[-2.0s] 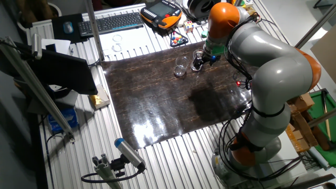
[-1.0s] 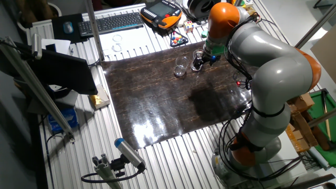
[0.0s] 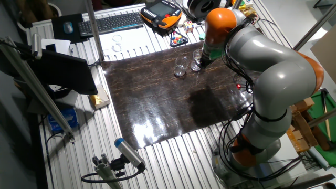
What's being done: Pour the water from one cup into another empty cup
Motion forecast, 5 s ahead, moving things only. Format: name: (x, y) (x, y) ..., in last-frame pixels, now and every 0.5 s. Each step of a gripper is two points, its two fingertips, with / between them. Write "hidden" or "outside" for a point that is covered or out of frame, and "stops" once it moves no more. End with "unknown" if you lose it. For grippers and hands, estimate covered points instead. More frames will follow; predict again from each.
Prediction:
gripper: (201, 68)/(203, 67) (201, 67)/(201, 67) (198, 66)/(199, 66) (198, 65)/(198, 65) (198, 65)/(198, 64) (197, 65)/(197, 65) (197, 65)/(198, 65) (197, 64)/(197, 64) (195, 59)/(195, 59) (193, 57)/(193, 57) (191, 56)/(191, 56)

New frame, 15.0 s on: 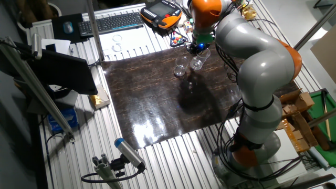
clear plastic cup with water: (200, 59) (199, 60) (198, 61) (197, 61) (197, 62) (197, 62) (196, 62) (189, 62) (182, 63) (177, 66) (175, 67)
gripper: (194, 55)/(194, 55) (193, 56)/(193, 56) (192, 57)/(192, 57) (192, 57)/(192, 57) (192, 57)/(192, 57) (192, 57)/(192, 57) (191, 57)/(191, 57) (184, 56)/(184, 56) (177, 58)/(178, 58) (171, 62)/(172, 61) (170, 62)/(170, 62)

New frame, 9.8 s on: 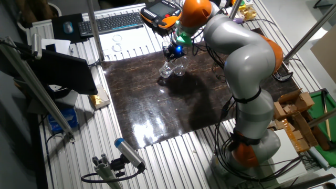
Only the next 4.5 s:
gripper: (167, 60)/(167, 61) (167, 60)/(167, 61) (167, 59)/(167, 59) (165, 57)/(166, 57) (166, 56)/(167, 56) (167, 54)/(168, 55) stops

